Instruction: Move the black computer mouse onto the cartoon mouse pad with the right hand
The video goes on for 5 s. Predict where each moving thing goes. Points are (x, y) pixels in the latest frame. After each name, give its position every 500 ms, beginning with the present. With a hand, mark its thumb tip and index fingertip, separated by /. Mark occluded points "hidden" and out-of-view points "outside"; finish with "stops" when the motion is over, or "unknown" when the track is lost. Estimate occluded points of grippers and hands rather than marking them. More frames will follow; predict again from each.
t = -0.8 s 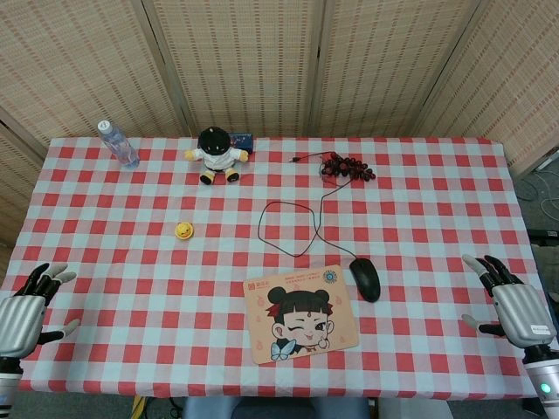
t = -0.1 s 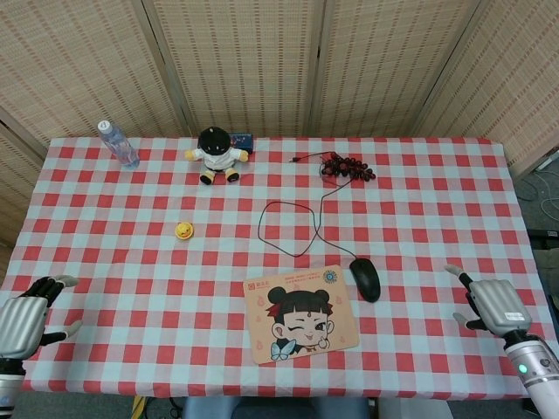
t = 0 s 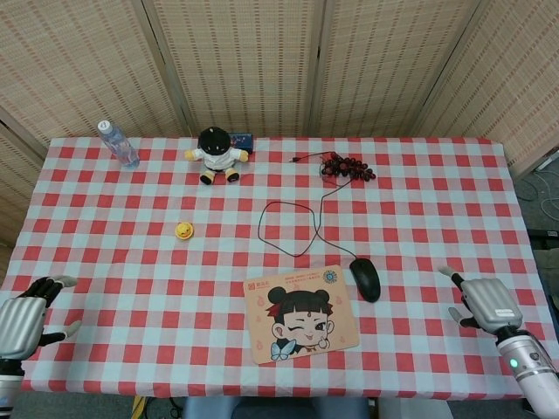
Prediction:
right robot hand: (450, 308)/(438, 269) (426, 307)/(411, 278) (404, 306)/(387, 285) (394, 311)/(377, 291) (386, 315)/(366, 295) (391, 305)/(363, 267) (384, 288)/(353, 257) (373, 288)/(349, 267) (370, 289)/(348, 272) stops

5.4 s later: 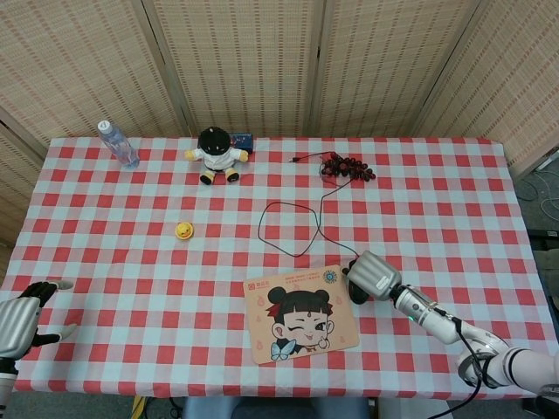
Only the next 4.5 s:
black wired computer mouse: (360, 282) (362, 283) (347, 285) (325, 301) (313, 308) (306, 309) stops
left robot hand: (76, 325)/(73, 285) (76, 325)/(73, 285) (72, 324)/(67, 283) (62, 321)/(56, 280) (52, 318)/(44, 278) (46, 316)/(36, 277) (44, 315)/(35, 277) (53, 317)/(46, 278) (75, 324)/(72, 284) (85, 326)/(82, 288)
right robot hand: (368, 286)/(343, 271) (369, 287)/(344, 271) (355, 292)/(329, 277) (336, 305)/(308, 297) (324, 311)/(295, 307) (319, 312)/(287, 308) (323, 309)/(293, 303) (354, 303)/(337, 287) (432, 304)/(425, 266) (473, 313)/(473, 280)

